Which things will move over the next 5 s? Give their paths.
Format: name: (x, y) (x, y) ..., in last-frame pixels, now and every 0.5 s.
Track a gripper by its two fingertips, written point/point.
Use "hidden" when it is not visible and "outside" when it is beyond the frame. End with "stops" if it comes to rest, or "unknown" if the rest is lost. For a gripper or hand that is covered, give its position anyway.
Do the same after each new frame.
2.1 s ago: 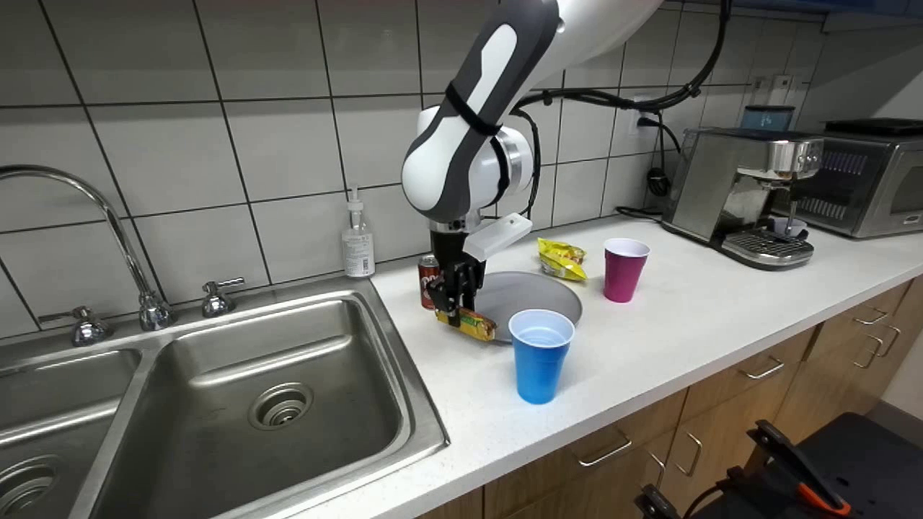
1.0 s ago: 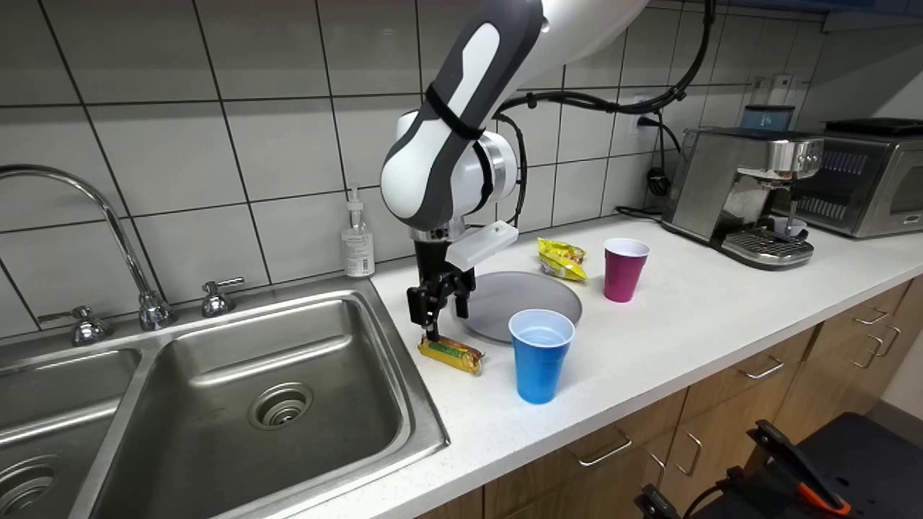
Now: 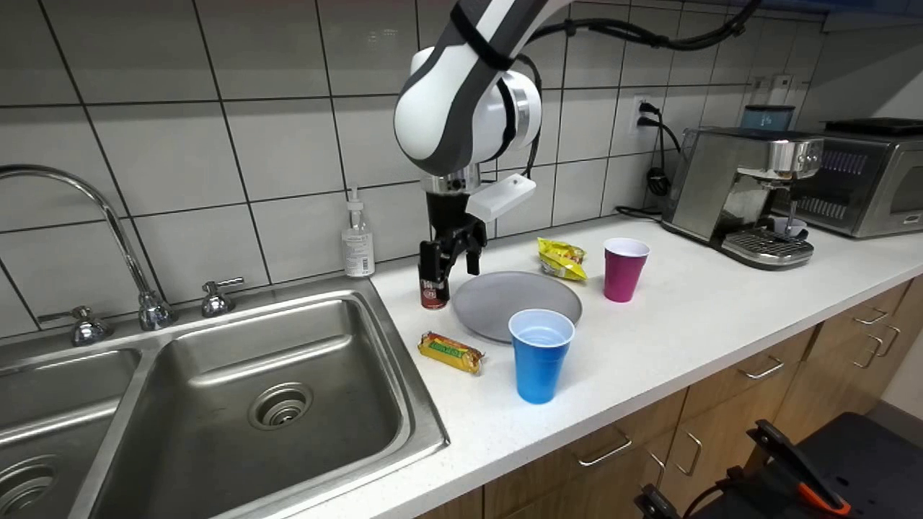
gripper: (471, 274)/(446, 298) (476, 270)/(453, 295) (478, 270)/(454, 295) (483, 270)/(453, 295) (490, 270)/(453, 295) (505, 276)/(463, 302) (513, 280)/(470, 306) (513, 280)/(470, 306) (514, 287)/(470, 314) (510, 301)/(465, 328) (519, 314)/(474, 343)

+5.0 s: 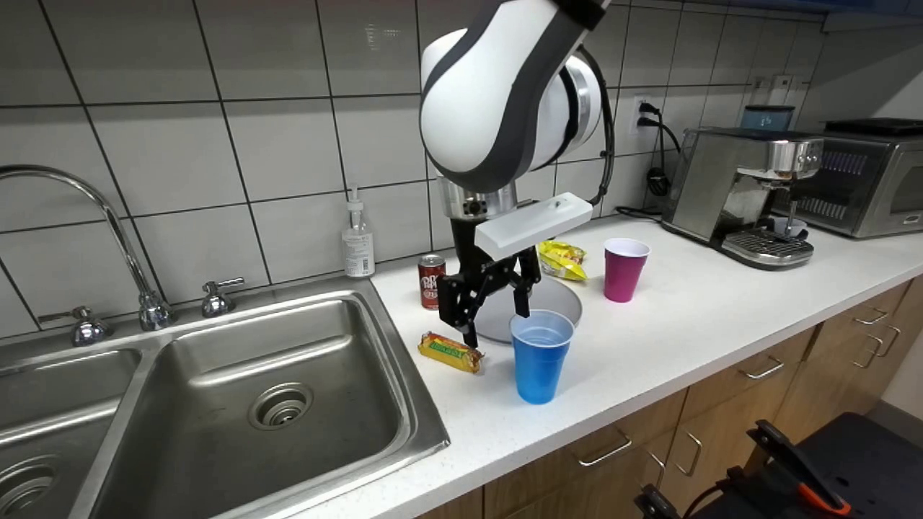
blue plastic cup: (539, 355) (539, 355) (538, 355) (532, 357) (526, 359) (514, 346) (506, 318) (506, 293) (515, 290) stops
gripper: (519, 314)/(474, 343) (527, 332)/(483, 362) (525, 350)/(491, 375) (512, 365)/(504, 371) (507, 361)/(504, 362) (496, 345)/(494, 347) (492, 312)/(490, 314) (491, 289)/(489, 291) (498, 286)/(496, 288) stops

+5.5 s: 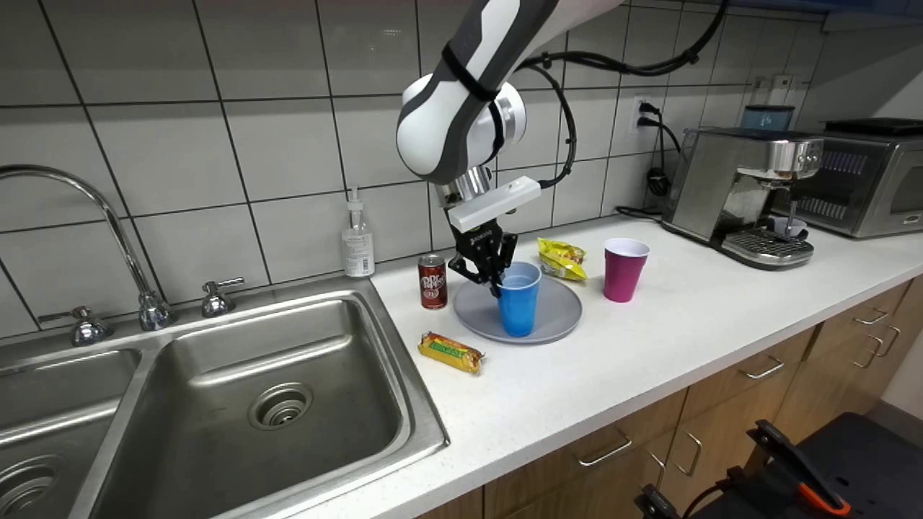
gripper: (500, 294)/(498, 295) (498, 293)/(494, 295) (507, 284)/(482, 299) (508, 265)/(469, 287) (517, 247)/(477, 267) (548, 238)/(507, 255) (586, 225)/(543, 240) (589, 225)/(545, 240) (591, 230)/(548, 245) (606, 229)/(562, 241) (617, 231)/(573, 239)

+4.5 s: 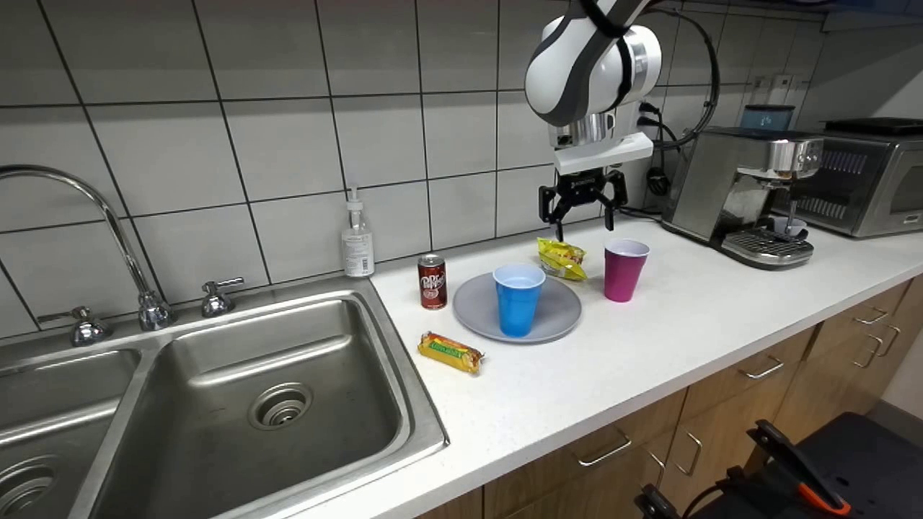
purple plastic cup: (623, 270) (623, 270) (623, 270) (623, 270) (623, 270) (623, 270) (623, 270) (623, 269) (616, 267) (614, 266) (611, 254)
gripper: (607, 229)/(563, 241) (617, 231)/(573, 239) (616, 234)/(574, 241) (618, 238)/(577, 244) (623, 238)/(582, 244) (623, 238)/(582, 245) (616, 244)/(575, 251) (611, 250)/(572, 256) (600, 255)/(584, 258) (597, 254)/(595, 254) (594, 242)/(592, 242)

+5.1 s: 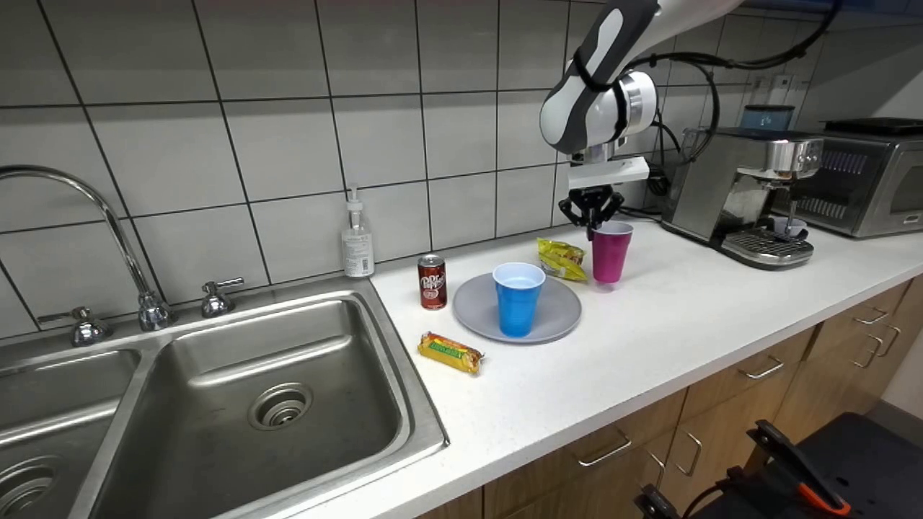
purple plastic cup: (610, 251) (595, 251) (579, 251) (562, 255) (551, 261) (544, 266) (538, 270) stops
gripper: (593, 239)/(591, 240) (580, 239)/(578, 239) (562, 239)/(560, 240) (543, 244)/(541, 245) (531, 248)/(529, 248) (525, 252)/(523, 252) (525, 254)/(520, 255) (534, 249)/(507, 256) (538, 238)/(499, 247) (544, 229)/(505, 236) (565, 227)/(526, 236)

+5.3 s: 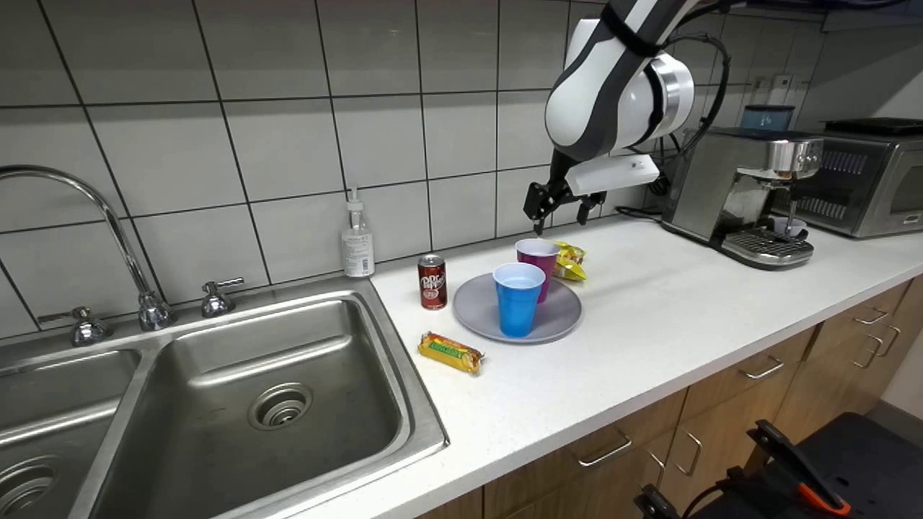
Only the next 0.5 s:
gripper: (577, 222)/(539, 233) (594, 226)/(559, 241)

